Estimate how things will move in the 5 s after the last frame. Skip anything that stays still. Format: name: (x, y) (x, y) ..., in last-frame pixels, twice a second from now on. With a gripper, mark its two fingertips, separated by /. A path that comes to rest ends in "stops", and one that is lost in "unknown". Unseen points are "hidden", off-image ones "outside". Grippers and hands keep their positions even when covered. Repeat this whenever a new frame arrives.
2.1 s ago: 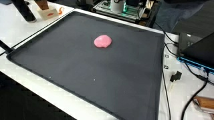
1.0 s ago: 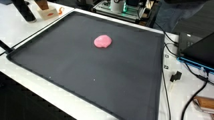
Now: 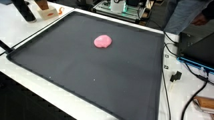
teal spoon with black block handle: hidden hidden hidden hidden hidden (105, 2) (101, 9) (97, 16) (94, 22) (94, 25) (98, 28)
gripper: outside outside outside outside outside outside (94, 6)/(101, 1) (90, 15)/(97, 10) (87, 19)/(94, 15) (87, 22)/(95, 19) (91, 25)/(99, 22)

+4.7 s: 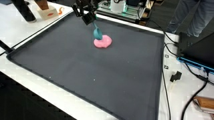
teal spoon with black block handle: (95, 26) (99, 29) (103, 29) (106, 29) (107, 29) (107, 28) (113, 25) (118, 26) (122, 30) (125, 32) (126, 33)
gripper: (88, 23)/(96, 20) (93, 25)/(102, 23) (97, 26)/(107, 25) (100, 24)/(110, 24) (101, 24)/(111, 23) (102, 22)/(112, 23) (110, 17)/(120, 20) (116, 17)/(125, 22) (123, 24)/(130, 29) (126, 26)/(133, 31) (127, 26)/(133, 31)

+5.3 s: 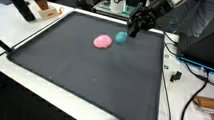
teal spoon with black block handle: (127, 34) (128, 35) (125, 33) (123, 31) (121, 25) (118, 19) (112, 11) (109, 6) (107, 6) (106, 11) (104, 16)
gripper: (128, 28)/(134, 32) (128, 29)/(134, 33) (125, 29)/(132, 32) (122, 25)/(130, 28) (119, 19)/(129, 21) (113, 10)/(125, 12) (106, 1)/(118, 3) outside outside (98, 5)/(108, 2) (96, 14)/(104, 9)

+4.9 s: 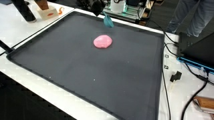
teal spoon with black block handle: (104, 15) (105, 20) (103, 24) (100, 29) (98, 32) (98, 32) (98, 33) (98, 33) (98, 33) (98, 33) (97, 29)
gripper: (96, 13)/(104, 8) (97, 19)/(104, 13) (96, 23)/(101, 18) (93, 28)/(98, 24) (92, 30)/(97, 27) (92, 31)/(97, 28) (92, 31)/(96, 29) (92, 31)/(96, 29) (92, 31)/(96, 29) (92, 31)/(97, 28) (90, 28)/(96, 24)

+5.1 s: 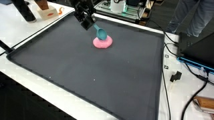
teal spoon with black block handle: (96, 28) (97, 19) (100, 9) (102, 11) (105, 12) (105, 13) (95, 16) (88, 21) (87, 24) stops
gripper: (90, 26)/(95, 23) (89, 14)/(97, 11) (92, 2)/(102, 0) outside/(104, 1) (100, 4)/(110, 7) (101, 5)/(111, 8) (88, 10)/(98, 11) (81, 17)/(89, 16) (81, 21)/(87, 19) (82, 22)/(87, 20) (82, 22)/(87, 20)

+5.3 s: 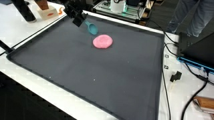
teal spoon with black block handle: (87, 25) (88, 26) (92, 28) (100, 31) (108, 34) (114, 36) (118, 36) (120, 37) (122, 37) (124, 38) (125, 38)
gripper: (81, 22)/(85, 20) (80, 22)/(85, 20) (85, 23)/(93, 23) (94, 26)/(104, 27) (106, 30)/(116, 32) (108, 31)/(118, 32) (114, 30)/(123, 33) (121, 32)/(128, 35) (125, 32)/(130, 37) (127, 33)/(131, 38) (128, 33)/(132, 39)

